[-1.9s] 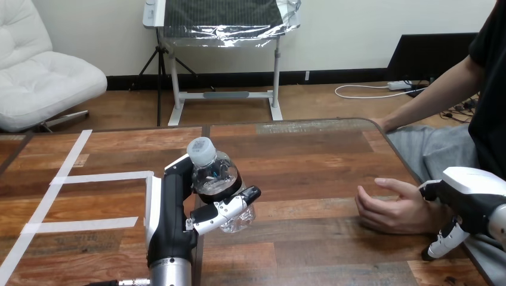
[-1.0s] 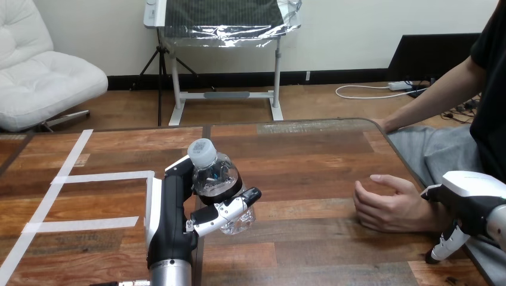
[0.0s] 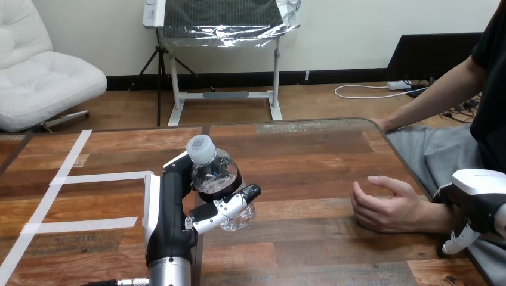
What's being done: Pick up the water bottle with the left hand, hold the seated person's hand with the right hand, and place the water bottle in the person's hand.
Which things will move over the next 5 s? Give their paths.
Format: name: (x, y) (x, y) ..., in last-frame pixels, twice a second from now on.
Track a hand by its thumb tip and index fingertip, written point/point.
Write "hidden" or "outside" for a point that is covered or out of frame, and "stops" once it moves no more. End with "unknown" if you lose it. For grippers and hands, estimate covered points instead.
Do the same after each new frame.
right robot hand: (443, 252)/(436, 202) (441, 249)/(437, 203) (438, 246)/(436, 203) (435, 245)/(434, 202) (434, 246)/(434, 202) (432, 245)/(432, 200) (430, 243)/(431, 199) (429, 239)/(430, 198) (425, 237)/(428, 196) stops
person's right hand (as seen in image): (369, 179)/(355, 183) (369, 180)/(356, 184) (364, 183)/(355, 185) (359, 183)/(353, 183) (359, 179)/(353, 178) (358, 177)/(353, 175) (358, 175)/(352, 173) (358, 172)/(352, 171) (358, 171)/(351, 169) (359, 168)/(351, 166) (361, 165)/(354, 163)

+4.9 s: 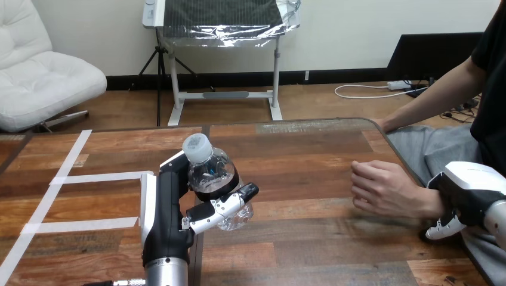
clear water bottle with black label: (217, 184) (217, 184) (217, 184) (217, 183) (218, 182) (221, 182) (228, 178) (235, 175) (242, 171) (256, 162) (270, 159)
left robot hand: (255, 188)/(213, 157) (255, 188)/(213, 157) (255, 188)/(213, 157) (255, 187)/(213, 157) (257, 187)/(214, 156) (260, 187)/(217, 155) (266, 184)/(224, 151) (273, 182)/(231, 147) (280, 180)/(238, 143) (295, 173)/(253, 134) (309, 171)/(268, 131)
right robot hand: (424, 235)/(428, 194) (424, 235)/(427, 193) (421, 231)/(426, 190) (418, 225)/(424, 184) (414, 219)/(421, 176) (411, 211)/(419, 167) (409, 206)/(418, 161) (407, 204)/(416, 158) (404, 202)/(414, 154) (401, 199)/(410, 151) (397, 197)/(407, 148)
person's right hand (as seen in image): (361, 165)/(353, 164) (361, 163)/(354, 162) (361, 159)/(354, 157) (361, 152)/(354, 149) (362, 142)/(355, 138) (360, 133)/(353, 129) (355, 129)/(347, 127) (350, 132)/(338, 136) (344, 134)/(328, 144) (337, 134)/(320, 151) (329, 135)/(317, 164)

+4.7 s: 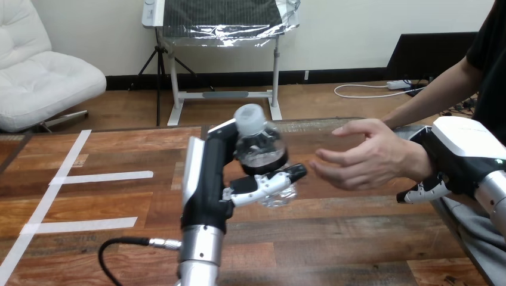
clear water bottle with black label: (264, 157) (274, 160) (284, 163) (299, 164) (310, 168) (315, 174) (317, 176) (318, 176) (321, 176) stops
left robot hand: (304, 169)/(262, 129) (313, 173)/(272, 132) (322, 176)/(283, 135) (338, 182)/(298, 138) (349, 186)/(310, 143) (354, 192)/(316, 149) (355, 194)/(318, 152) (357, 194)/(319, 152) (359, 195)/(321, 152) stops
right robot hand: (399, 198)/(409, 149) (396, 196)/(405, 147) (393, 195)/(402, 145) (389, 197)/(397, 145) (387, 202)/(394, 149) (385, 208)/(391, 155) (382, 210)/(389, 158) stops
person's right hand (as seen in image): (334, 133)/(317, 152) (325, 137)/(316, 171) (317, 141)/(315, 190) (315, 143)/(316, 199) (318, 149)/(315, 213) (321, 161)/(309, 222) (322, 167)/(301, 220) (323, 169)/(301, 218) (324, 169)/(303, 219) stops

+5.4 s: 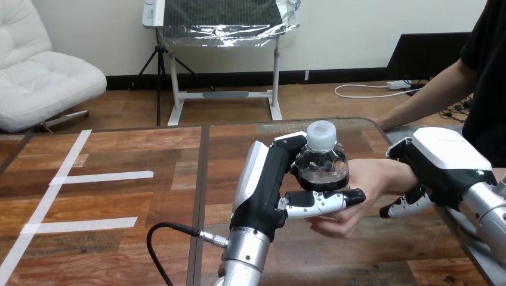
clear water bottle with black label: (323, 177) (331, 174) (340, 173) (349, 174) (352, 174) (353, 171) (353, 169) (353, 168) (352, 165) (352, 158) (359, 151)
left robot hand: (362, 196)/(324, 152) (373, 197)/(335, 146) (390, 192)/(345, 122) (403, 183)/(347, 98) (406, 179)/(346, 90) (407, 178)/(348, 87) (408, 176)/(348, 85) (407, 173)/(347, 84) (397, 171)/(341, 88) (375, 171)/(329, 102) (330, 160)/(299, 104)
right robot hand: (383, 213)/(388, 159) (388, 214)/(387, 159) (390, 215)/(382, 155) (391, 215)/(378, 153) (392, 216)/(379, 153) (393, 217)/(380, 154) (394, 217)/(381, 153) (395, 214)/(385, 145) (388, 206)/(382, 137) (369, 193)/(369, 128) (350, 162)/(356, 99)
person's right hand (as seen in image): (327, 169)/(307, 220) (332, 169)/(314, 217) (337, 170)/(320, 215) (342, 172)/(324, 211) (345, 173)/(328, 209) (345, 171)/(330, 206) (345, 170)/(331, 205) (345, 169)/(331, 205) (345, 167)/(332, 199) (343, 163)/(332, 186) (350, 158)/(338, 174)

